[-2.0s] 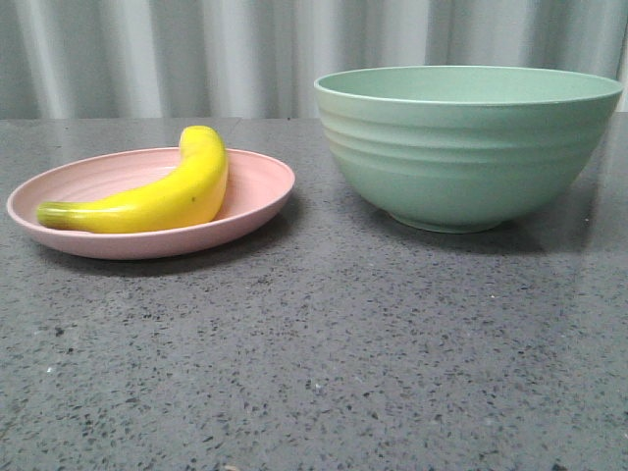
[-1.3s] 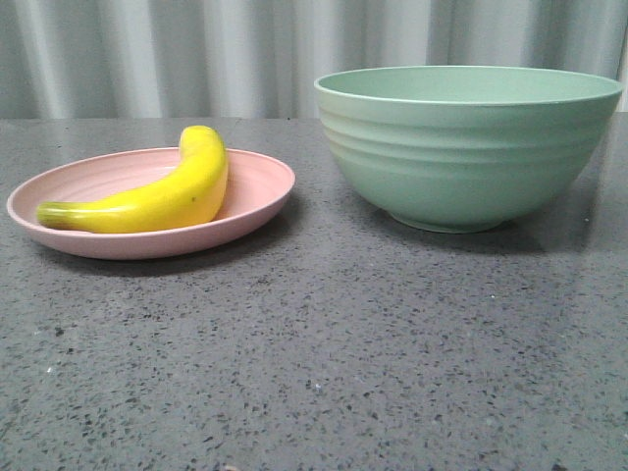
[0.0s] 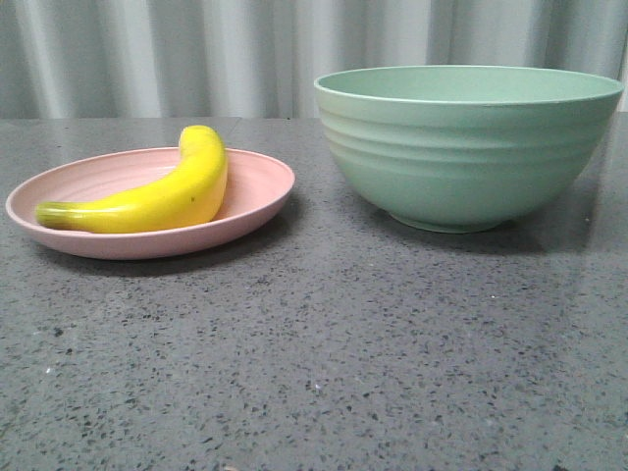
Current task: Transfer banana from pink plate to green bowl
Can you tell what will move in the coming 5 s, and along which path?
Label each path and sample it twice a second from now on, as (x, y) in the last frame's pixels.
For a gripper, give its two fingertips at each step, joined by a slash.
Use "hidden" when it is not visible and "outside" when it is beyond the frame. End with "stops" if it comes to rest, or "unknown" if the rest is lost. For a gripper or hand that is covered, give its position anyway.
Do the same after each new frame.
left black gripper: outside outside outside outside outside outside outside outside (175, 140)/(104, 134) (217, 221)/(143, 192) (210, 220)/(159, 190)

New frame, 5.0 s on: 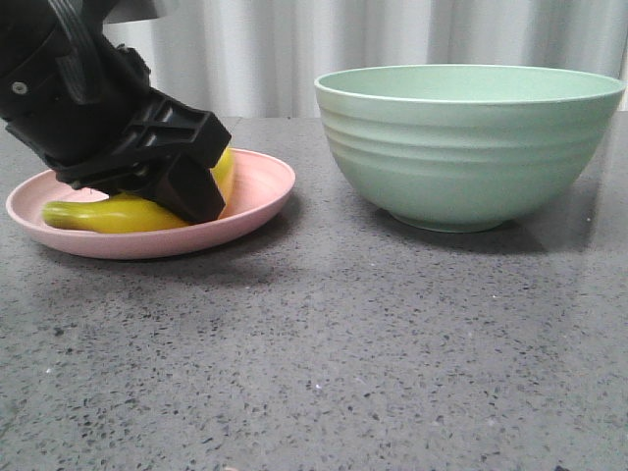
yellow banana: (168, 192) (170, 192) (198, 103) (264, 71) (355, 78) (358, 72) (362, 73) (371, 78) (401, 6) (464, 38) (450, 111)
left black gripper: (210, 220)/(159, 190) (210, 220)/(161, 189) (247, 130)/(190, 99) (323, 98)/(256, 64) (426, 104)/(347, 67) (430, 98)/(351, 61) (430, 97)/(351, 61) outside outside outside outside
right black gripper: outside outside outside outside (488, 27)/(412, 5) (455, 54)/(379, 24) (456, 34)/(380, 16) (461, 30)/(378, 14) outside outside (532, 23)/(463, 0)

